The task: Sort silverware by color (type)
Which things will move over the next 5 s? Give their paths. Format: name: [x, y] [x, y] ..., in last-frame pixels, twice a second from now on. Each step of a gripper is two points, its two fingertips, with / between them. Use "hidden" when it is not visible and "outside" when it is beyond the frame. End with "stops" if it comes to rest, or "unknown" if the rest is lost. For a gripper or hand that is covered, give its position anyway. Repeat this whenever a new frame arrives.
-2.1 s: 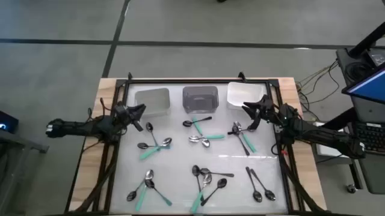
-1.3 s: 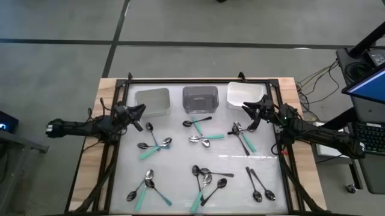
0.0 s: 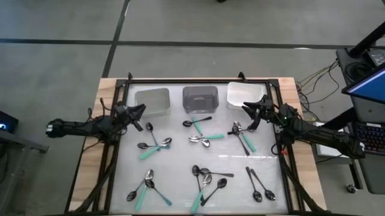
robot's right gripper: [241, 107]/[242, 105] [241, 107]/[242, 105] [241, 107]/[242, 105] [242, 105]/[243, 103] [242, 105]/[243, 103] [243, 117]/[245, 115] [239, 131]/[240, 129] [227, 131]/[227, 128] [216, 137]/[216, 133] [201, 127]/[200, 124] [200, 122]/[199, 120]

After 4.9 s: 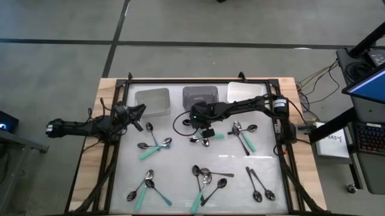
black spoon: [196, 121] [196, 121] [196, 121] [197, 120] [204, 114] [234, 94] [245, 92] [243, 100] stops
robot's right gripper: [200, 123]/[199, 120] [200, 121]/[199, 119] [200, 119]/[199, 116] [200, 119]/[200, 119] [208, 115]/[208, 114] [240, 94]/[240, 94] [246, 99]/[246, 99] [246, 98]/[248, 95] [223, 117]/[224, 114] [215, 138]/[215, 136] [211, 140]/[210, 137]

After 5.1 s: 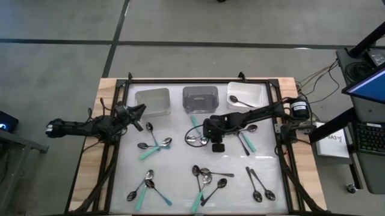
silver spoon with mint handle: [204, 138] [203, 138] [203, 138] [202, 138] [203, 137] [203, 130] [203, 110] [203, 98] [200, 102] stops
robot's right gripper: [210, 139]/[210, 136] [210, 137]/[210, 135] [210, 137]/[210, 135] [210, 137]/[210, 134] [211, 137]/[211, 134] [209, 137]/[209, 135] [204, 107]/[205, 105] [210, 100]/[211, 96] [221, 112]/[223, 108] [242, 130]/[242, 126] [245, 132]/[245, 128]

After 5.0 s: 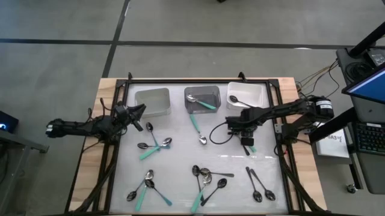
black spoon: [244, 130] [244, 130] [244, 130] [243, 126] [240, 112] [236, 88] [240, 86] [243, 97] stops
robot's right gripper: [245, 132]/[245, 128] [242, 131]/[242, 127] [244, 132]/[244, 128] [244, 131]/[244, 130] [241, 117]/[241, 117] [248, 96]/[248, 96] [251, 96]/[251, 95] [242, 111]/[244, 109] [241, 134]/[242, 132] [244, 140]/[246, 137] [245, 140]/[247, 138]

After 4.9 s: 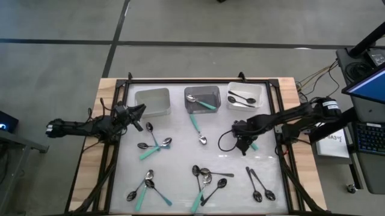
silver spoon with mint handle: [245, 136] [243, 131] [231, 115] [211, 101] [202, 98] stops
robot's left gripper: [144, 105]/[145, 106] [144, 105]/[145, 106] [144, 105]/[145, 106] [144, 105]/[145, 106] [144, 105]/[145, 106] [144, 105]/[145, 106] [144, 105]/[145, 106] [137, 99]/[138, 100] [146, 107]/[146, 108] [156, 122]/[156, 123] [154, 136]/[154, 138]
robot's right gripper: [245, 140]/[247, 138] [245, 138]/[246, 137] [233, 121]/[234, 120] [211, 94]/[212, 93] [200, 99]/[200, 97] [199, 99]/[200, 95] [202, 106]/[203, 102] [204, 115]/[205, 110] [210, 123]/[211, 118] [220, 129]/[221, 125] [222, 131]/[223, 128]

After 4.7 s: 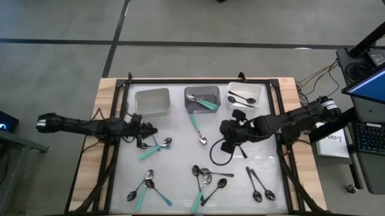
dark spoon with blue handle: [153, 136] [153, 136] [153, 136] [153, 136] [153, 136] [153, 136] [153, 136] [152, 135] [149, 131] [144, 126] [144, 114]
dark spoon with blue handle: [152, 146] [152, 146] [152, 146] [152, 146] [152, 146] [152, 146] [152, 146] [152, 146] [149, 144] [146, 142] [146, 142]
robot's left gripper: [157, 132]/[157, 133] [153, 136]/[153, 138] [156, 133]/[157, 134] [152, 135]/[153, 136] [156, 140]/[157, 141] [155, 139]/[155, 139] [152, 138]/[156, 138] [153, 138]/[154, 138] [145, 130]/[145, 130] [140, 127]/[140, 127] [141, 117]/[141, 117]
robot's right gripper: [221, 131]/[223, 128] [222, 132]/[224, 128] [224, 132]/[226, 129] [223, 127]/[224, 123] [225, 119]/[227, 116] [223, 112]/[224, 109] [222, 107]/[223, 104] [219, 110]/[221, 107] stops

